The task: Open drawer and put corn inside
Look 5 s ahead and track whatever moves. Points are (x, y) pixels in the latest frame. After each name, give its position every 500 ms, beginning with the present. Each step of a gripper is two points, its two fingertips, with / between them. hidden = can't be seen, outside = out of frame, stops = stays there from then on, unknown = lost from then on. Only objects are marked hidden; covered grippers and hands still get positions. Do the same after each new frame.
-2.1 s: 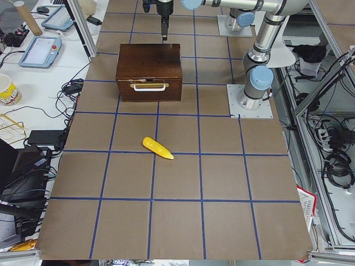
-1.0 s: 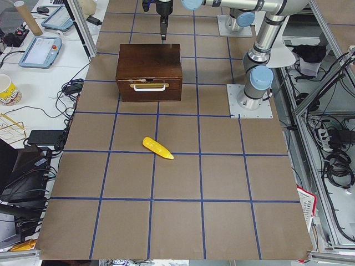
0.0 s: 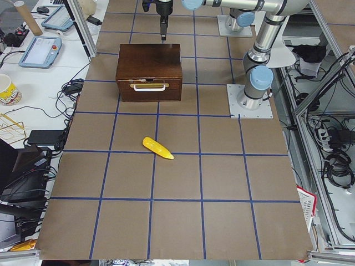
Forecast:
robot's left gripper: (164, 40)/(165, 29) (164, 41)/(165, 30) (161, 50)/(161, 38) (156, 75)/(155, 62) (150, 94)/(149, 80) (146, 99)/(148, 85) (147, 100)/(149, 85) (148, 102)/(150, 87) stops

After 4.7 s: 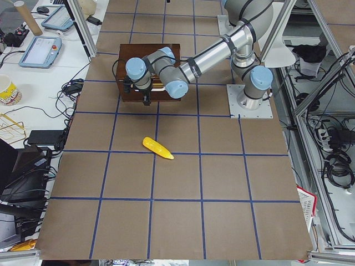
wooden drawer with white handle: (150, 83) (150, 83) (150, 83) (150, 84) (150, 87) (150, 89) (150, 92) stops
robot's left gripper: (150, 102)/(150, 87) (149, 104)/(150, 89) (150, 105)/(151, 90) (150, 107)/(151, 92) (151, 111)/(151, 96) (152, 116)/(152, 101) (152, 119)/(152, 103) (153, 122)/(152, 106) (152, 122)/(152, 106) (150, 128)/(152, 112) (146, 139)/(152, 124)

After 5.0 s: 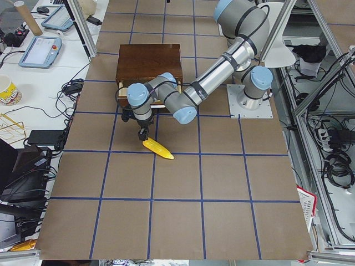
yellow corn cob: (158, 148) (158, 148) (158, 148) (158, 148) (156, 147) (155, 147) (152, 133) (149, 114) (146, 95) (148, 91) (152, 89)
robot's left gripper: (146, 139)/(152, 124) (147, 150)/(155, 136) (150, 151)/(159, 139) (150, 152)/(158, 140) (152, 149)/(156, 144) (151, 148)/(153, 144) (147, 138)/(150, 134) (143, 119)/(146, 115) (140, 99)/(141, 95) (143, 88)/(143, 84) (147, 88)/(147, 84)

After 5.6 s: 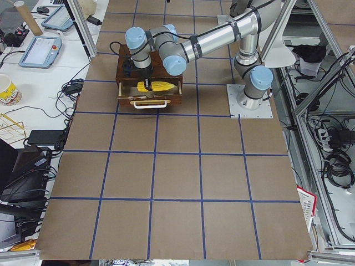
robot's left gripper: (151, 90)/(151, 86) (150, 92)/(150, 80) (150, 87)/(150, 74) (153, 65)/(154, 53) (163, 50)/(164, 39) (168, 43)/(170, 32) stops

